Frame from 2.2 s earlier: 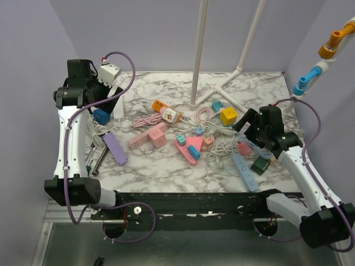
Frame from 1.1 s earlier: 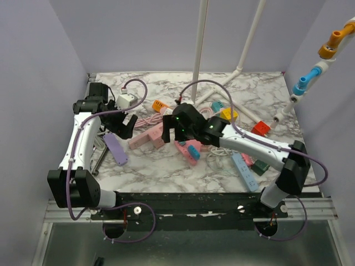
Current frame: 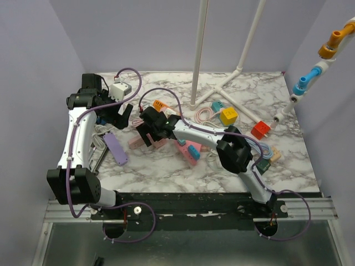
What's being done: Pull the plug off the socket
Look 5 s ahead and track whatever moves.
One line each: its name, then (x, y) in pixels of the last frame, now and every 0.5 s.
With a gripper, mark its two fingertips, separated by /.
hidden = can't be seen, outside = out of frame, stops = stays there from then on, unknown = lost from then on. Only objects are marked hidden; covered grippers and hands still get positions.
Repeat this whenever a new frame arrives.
long pink power strip: (148, 136) (148, 136) (149, 136) (149, 134) (149, 132) (149, 131) (148, 128) (144, 128) (146, 135) (148, 139) (148, 139)
pink cube plug: (158, 138) (158, 139) (159, 139) (158, 138) (158, 136) (158, 136) (164, 139) (198, 125) (229, 128) (231, 138) (227, 137)
bundled pink cord with plug: (148, 120) (148, 120) (148, 120) (149, 120) (150, 119) (150, 119) (149, 117) (145, 115) (143, 115) stops
robot's left gripper: (111, 115)/(127, 125) (111, 117)/(128, 127) (122, 132)/(136, 142) (132, 132)/(144, 142) (135, 135)/(143, 142) (139, 139)/(142, 142) (136, 138)/(139, 141) (132, 136)/(136, 139) (133, 141)/(137, 144) (129, 137)/(142, 147) (129, 112)/(144, 123)
robot's right gripper: (148, 141)/(163, 131) (152, 142)/(162, 135) (155, 142)/(166, 135) (153, 141)/(164, 134) (152, 139)/(163, 133) (151, 138)/(162, 133) (158, 144)/(169, 138) (177, 130)/(189, 128) (227, 130)/(239, 134) (227, 131)/(244, 137) (198, 111)/(217, 112)

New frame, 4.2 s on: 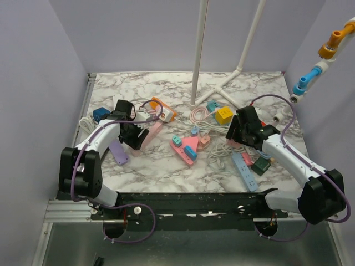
long pink power strip: (148, 139) (148, 139) (148, 139) (148, 139) (148, 139) (148, 139) (148, 139) (148, 139) (148, 145) stops
pink cube plug: (234, 138) (230, 137) (225, 137) (221, 136) (221, 136) (221, 136) (221, 136) hidden hidden hidden hidden
bundled pink cord with plug: (143, 115) (142, 115) (142, 115) (141, 115) (141, 115) (141, 115) (141, 115) (141, 115) (143, 122) (144, 123) (141, 119)
robot's left gripper: (130, 141)/(140, 148) (129, 123)/(143, 133) (133, 113)/(146, 123) (142, 102)/(152, 115) (145, 105)/(153, 115) (134, 99)/(144, 107) (126, 99)/(137, 105) (124, 99)/(136, 105) (130, 106)/(142, 109) (138, 107)/(149, 107) (144, 108)/(153, 105)
robot's right gripper: (229, 135)/(241, 140) (222, 116)/(241, 121) (193, 114)/(212, 115) (183, 114)/(201, 113) (179, 115)/(197, 113) (163, 118)/(178, 109) (158, 121)/(172, 109) (162, 118)/(170, 111) (164, 124)/(173, 115) (163, 122)/(173, 114) (162, 118)/(173, 110)

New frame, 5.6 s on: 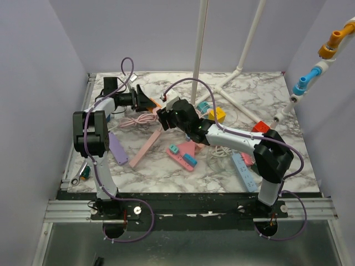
orange power strip: (161, 109) (161, 109) (161, 115) (161, 118) (161, 116) (161, 115) (160, 113) stops
white cube plug: hidden hidden hidden (184, 103) hidden (231, 128) hidden hidden hidden hidden hidden
bundled pink cord with plug: (139, 119) (139, 119) (142, 123) (144, 126) (144, 126) (144, 126) (143, 126) (143, 127) (143, 128) (143, 129) (144, 131)
robot's right gripper: (159, 119)/(169, 112) (160, 121)/(171, 113) (165, 113)/(177, 106) (211, 108)/(224, 108) (226, 128)/(242, 133) (191, 96)/(210, 99) (153, 116)/(166, 120) (147, 118)/(159, 124) (145, 118)/(157, 125) (149, 117)/(156, 122) (150, 118)/(155, 122)

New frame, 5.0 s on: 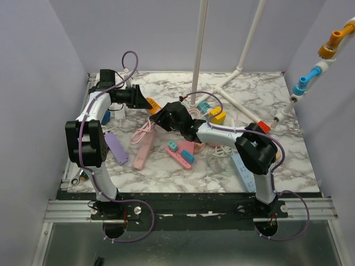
long pink power strip: (145, 149) (145, 147) (144, 146) (143, 146) (140, 151) (137, 156) (137, 160) (139, 164) stops
orange power strip: (159, 111) (158, 110) (158, 109) (158, 109) (160, 109) (162, 108) (157, 112) (151, 117) stops
bundled pink cord with plug: (144, 131) (144, 133) (144, 134) (143, 137) (141, 142) (139, 147) (144, 149) (153, 149) stops
robot's left gripper: (149, 106)/(152, 106) (149, 106)/(152, 107) (149, 105)/(152, 106) (148, 105)/(151, 105) (146, 107)/(150, 108) (150, 102)/(154, 103) (150, 102)/(155, 103) (145, 98)/(157, 102) (140, 95)/(153, 101) (143, 134)/(153, 142) (140, 139)/(152, 150)
robot's right gripper: (150, 118)/(155, 123) (145, 119)/(154, 126) (143, 116)/(152, 125) (149, 123)/(150, 124) (155, 126)/(157, 127) (145, 130)/(147, 131) (129, 142)/(143, 142) (145, 118)/(162, 117) (189, 115)/(208, 117) (207, 110)/(226, 112) (210, 110)/(229, 112)

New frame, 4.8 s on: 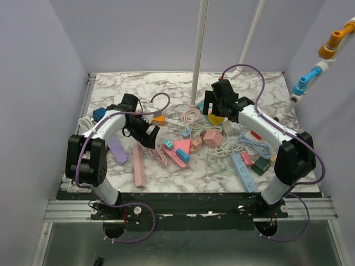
long pink power strip: (139, 166) (136, 162) (135, 161) (135, 161) (135, 160) (135, 158) (134, 157) (133, 155) stops
pink cube plug: (213, 138) (213, 138) (213, 138) (213, 138) (212, 140) (209, 144) (206, 149) (203, 153) stops
bundled pink cord with plug: (155, 150) (150, 144) (148, 142) (148, 142) (148, 142) (148, 142) (147, 143) stops
teal power strip: (209, 112) (209, 112) (209, 112) (209, 112) (208, 109) (204, 104) (196, 109) (189, 113) (184, 116) stops
yellow cube plug: (216, 117) (216, 117) (216, 117) (216, 117) (215, 115) (211, 113) (204, 115) (198, 117) (194, 118) stops
pink triangular socket: (177, 151) (177, 151) (177, 151) (177, 151) (176, 152) (175, 155) (171, 162) (168, 168) (166, 172) stops
robot's left gripper: (144, 138)/(154, 147) (130, 136)/(142, 147) (115, 111)/(131, 121) (122, 108)/(137, 116) (130, 108)/(144, 116) (148, 110)/(161, 118) (167, 109)/(178, 112) (171, 114)/(181, 113) (176, 111)/(184, 109) (179, 113)/(182, 111) (178, 111)/(180, 110)
robot's right gripper: (207, 111)/(226, 112) (214, 108)/(233, 110) (210, 111)/(228, 112) (209, 117)/(226, 118) (208, 119)/(222, 118) (203, 116)/(216, 113) (193, 127)/(206, 121) (192, 126)/(205, 120) stops

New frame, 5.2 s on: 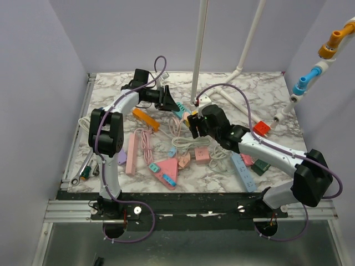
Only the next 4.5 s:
robot's left gripper: (177, 110)/(180, 109) (174, 110)/(178, 110) (176, 110)/(180, 110) (173, 109)/(177, 109) (173, 109)/(176, 110) (172, 110)/(175, 110) (171, 110)/(174, 110) stops
robot's right gripper: (190, 127)/(203, 121) (190, 130)/(203, 123) (193, 131)/(206, 125) (184, 127)/(201, 118) (190, 127)/(208, 121) (187, 123)/(202, 125) (195, 118)/(210, 123) (200, 117)/(214, 125) (199, 113)/(212, 122) (199, 112)/(212, 121)

